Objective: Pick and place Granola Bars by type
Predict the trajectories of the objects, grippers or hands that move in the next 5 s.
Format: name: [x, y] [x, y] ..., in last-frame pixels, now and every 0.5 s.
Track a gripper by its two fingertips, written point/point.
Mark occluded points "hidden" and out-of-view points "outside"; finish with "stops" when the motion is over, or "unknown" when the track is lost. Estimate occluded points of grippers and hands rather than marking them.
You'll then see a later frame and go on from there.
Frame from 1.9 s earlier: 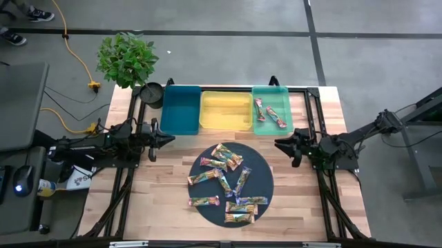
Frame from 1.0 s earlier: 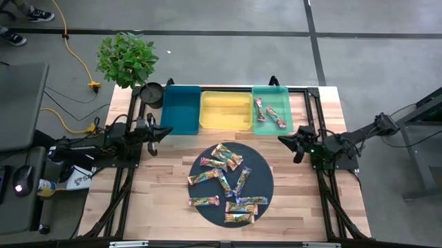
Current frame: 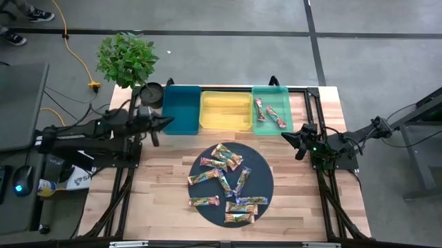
robot's left gripper: [175, 118]/[175, 118] [184, 137]/[184, 137] [188, 167]/[188, 167] [196, 184]/[196, 184] [204, 189]/[204, 189] [202, 189]/[202, 196] [202, 191]/[201, 203] [200, 190]/[200, 202] [202, 194]/[202, 206] [203, 195]/[203, 208] [204, 193]/[203, 204]
robot's right gripper: [281, 134]/[281, 134] [280, 136]/[280, 136] [280, 139]/[280, 139] [279, 144]/[279, 144] [279, 149]/[279, 149] [279, 151]/[279, 151] [279, 152]/[279, 152] [278, 154]/[278, 154] [278, 154]/[278, 154] [278, 156]/[278, 156] [279, 159]/[279, 159]

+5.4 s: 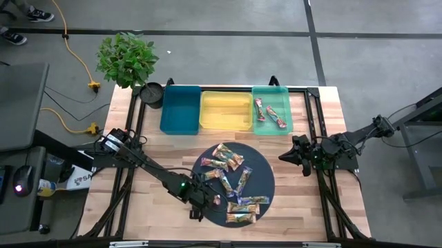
granola bar in pink wrapper: [205, 200] [205, 200] [210, 195] [222, 182] [245, 151] [260, 133] [264, 129] stops
robot's left gripper: [204, 196]/[204, 204] [205, 199]/[204, 203] [203, 196]/[203, 199] [220, 175]/[219, 178] [244, 151]/[244, 155] [264, 132]/[264, 135] [267, 130]/[267, 133] stops
robot's right gripper: [279, 159]/[279, 159] [279, 160]/[279, 160] [279, 160]/[279, 160] [279, 160]/[279, 160] [279, 155]/[279, 155] [284, 134]/[284, 133] [281, 129]/[281, 127] [273, 134]/[276, 122] [264, 132]/[266, 119] [260, 129]/[262, 117] [260, 130]/[261, 121]

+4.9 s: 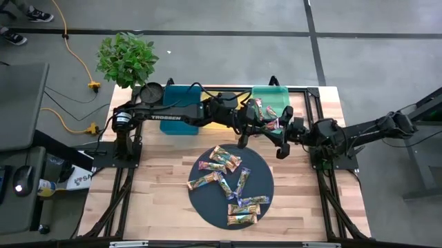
granola bar in pink wrapper: [265, 127] [266, 126] [266, 126] [266, 126] [266, 126] [268, 123] [271, 117] [277, 100] [278, 95] [276, 95] [274, 100]
robot's left gripper: [269, 129]/[268, 132] [269, 129]/[268, 132] [269, 129]/[268, 132] [269, 128]/[268, 131] [268, 129]/[268, 132] [264, 125]/[263, 136] [245, 128]/[247, 139] [238, 141]/[240, 150] [218, 110]/[220, 123] [178, 99]/[183, 112] [172, 112]/[177, 121]
robot's right gripper: [260, 130]/[261, 122] [260, 128]/[261, 121] [261, 126]/[261, 122] [261, 125]/[262, 122] [261, 125]/[262, 122] [262, 124]/[263, 121] [265, 114]/[266, 111] [271, 92]/[273, 90] [273, 88]/[275, 86] [269, 90]/[271, 88] [266, 99]/[268, 97]

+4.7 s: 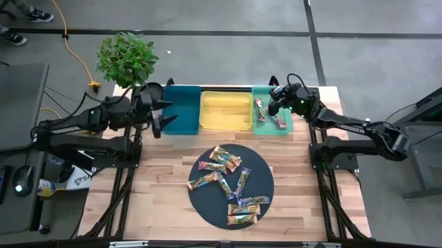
granola bar in pink wrapper: [275, 96] [274, 103] [272, 108] [268, 113] stops
robot's left gripper: [173, 104]/[178, 115] [172, 110]/[176, 120] [170, 108]/[174, 118] [169, 108]/[174, 117] [169, 107]/[174, 117] [169, 107]/[174, 117] [169, 108]/[174, 117] [169, 108]/[174, 118] [171, 110]/[175, 120] [189, 130]/[191, 141] [199, 149]/[197, 160]
robot's right gripper: [268, 91]/[269, 90] [265, 103]/[267, 101] [266, 111]/[269, 109] [264, 107]/[267, 106] [252, 92]/[257, 87] [238, 101]/[240, 92] [243, 136]/[243, 125] [255, 139]/[256, 130] [274, 140]/[274, 132] [280, 139]/[280, 132] [280, 139]/[280, 132]

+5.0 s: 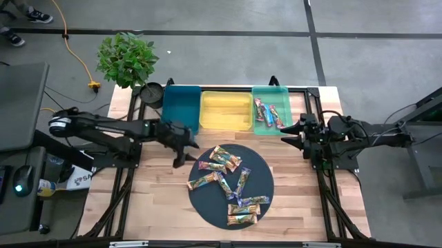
robot's left gripper: [199, 149]/[197, 160] [206, 155]/[203, 167] [207, 155]/[204, 167] [206, 158]/[204, 169] [207, 157]/[205, 169] [206, 161]/[204, 172] [207, 162]/[205, 172] [206, 163]/[205, 170] [206, 163]/[205, 169] [206, 163]/[205, 168] [208, 159]/[208, 164]

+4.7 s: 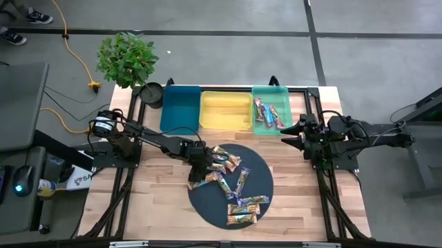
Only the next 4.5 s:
granola bar in pink wrapper: [212, 166] [223, 161] [237, 151] [256, 129] [261, 121] stops
robot's left gripper: [206, 163]/[205, 168] [211, 159]/[210, 163] [227, 147]/[227, 152] [248, 125]/[248, 130] [253, 120]/[253, 125] stops
robot's right gripper: [280, 140]/[280, 133] [280, 140]/[280, 133] [280, 138]/[280, 131] [276, 133]/[277, 125] [269, 128]/[270, 117] [263, 126]/[265, 113] [255, 124]/[257, 111] [256, 122]/[257, 114] stops

